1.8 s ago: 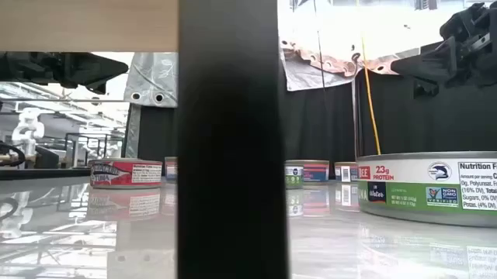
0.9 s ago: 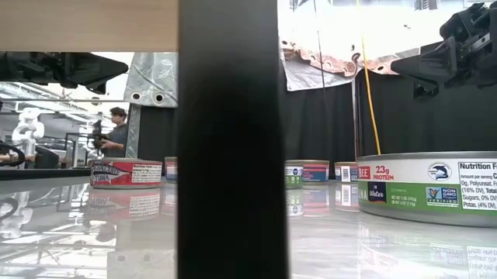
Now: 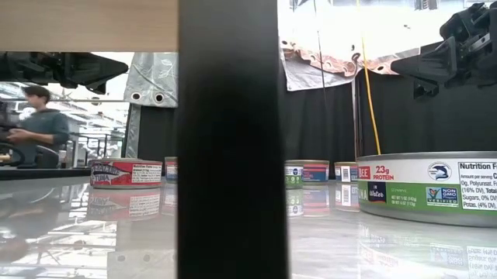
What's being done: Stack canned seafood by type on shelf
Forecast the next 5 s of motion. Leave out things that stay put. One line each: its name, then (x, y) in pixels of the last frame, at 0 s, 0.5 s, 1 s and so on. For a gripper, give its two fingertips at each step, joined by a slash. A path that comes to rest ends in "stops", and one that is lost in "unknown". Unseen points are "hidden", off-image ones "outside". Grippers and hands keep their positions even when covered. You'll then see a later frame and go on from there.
left gripper: (128, 67)/(127, 70) (128, 67)/(127, 70) (128, 67)/(127, 70) (128, 67)/(127, 70) (128, 67)/(127, 70) (128, 67)/(127, 70) (126, 59)/(125, 62) (124, 48)/(123, 53) outside outside outside
right gripper: (391, 65)/(391, 69) (391, 65)/(391, 69) (391, 65)/(391, 69) (392, 47)/(394, 51) outside outside outside outside outside outside outside

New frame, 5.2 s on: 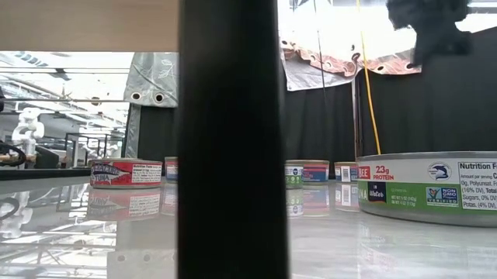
red and white tuna can: hidden hidden hidden hidden hidden (422, 160) (429, 159) (433, 158) (428, 157) (425, 157) (423, 157)
right gripper: (415, 65)/(420, 65) (461, 103)/(467, 102) (438, 138)/(444, 137) (450, 163)/(457, 162) (451, 172)/(460, 170) (442, 176)/(451, 174) (459, 166)/(469, 164) (448, 115)/(455, 113) (417, 73)/(409, 78) (432, 106)/(406, 117) (429, 143)/(407, 144)

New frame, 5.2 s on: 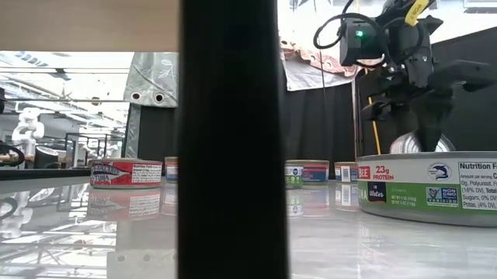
red and white tuna can: (422, 157) (332, 11) hidden hidden hidden hidden hidden hidden hidden hidden hidden
right gripper: (428, 157)/(408, 155) (335, 21)/(317, 12) outside outside outside outside outside outside outside outside outside

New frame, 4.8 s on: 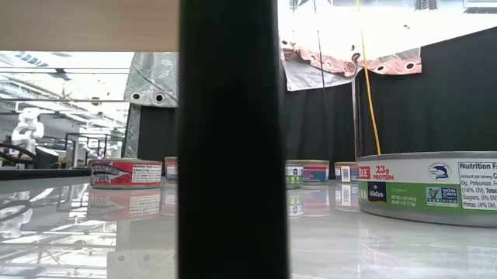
left gripper: outside outside outside outside outside outside outside outside (113, 60)/(117, 60) (131, 113)/(136, 113) (107, 144)/(113, 143)
right gripper: outside outside outside outside outside outside outside (294, 16)/(312, 43) (278, 34)/(292, 63) (284, 38)/(298, 66) (289, 33)/(301, 64)

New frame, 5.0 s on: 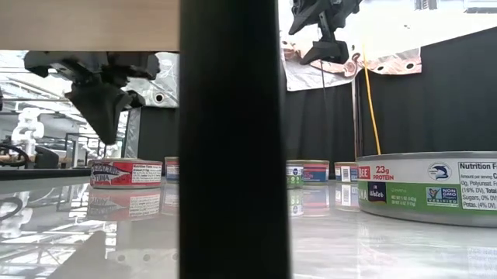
red and white tuna can: (126, 174) (126, 174) (126, 174) (126, 174) (117, 165) (107, 155) (111, 154) (120, 156) (120, 157) (121, 157) (125, 157)
left gripper: (107, 144)/(113, 143) (105, 146)/(111, 145) (102, 147)/(108, 146) (98, 157)/(105, 156) (90, 160)/(98, 159) (81, 161)/(90, 161) (85, 166)/(94, 165) (93, 172)/(101, 170) (87, 126)/(102, 130) (106, 114)/(132, 113) (112, 133)/(144, 131)
right gripper: (289, 33)/(301, 64) (291, 27)/(301, 59) (293, 20)/(302, 54) (293, 19)/(302, 53) (293, 19)/(302, 53) (293, 19)/(302, 53) (293, 19)/(302, 53) (294, 19)/(303, 53) (296, 19)/(304, 54) (290, 16)/(298, 52) (292, 9)/(299, 46)

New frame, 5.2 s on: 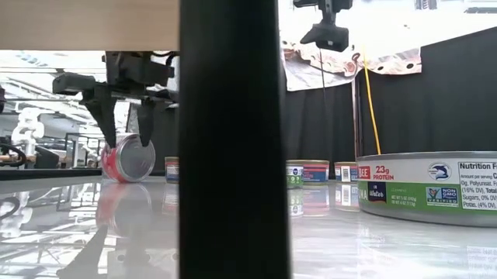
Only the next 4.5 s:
left gripper: (113, 147)/(145, 146) (145, 106)/(158, 107) (134, 133)/(162, 136) (117, 135)/(130, 147) outside outside outside outside outside outside
right gripper: (294, 5)/(301, 43) (293, 5)/(300, 43) (288, 6)/(294, 44) (292, 5)/(297, 44) (275, 2)/(279, 22) (266, 0)/(269, 9) outside outside outside outside

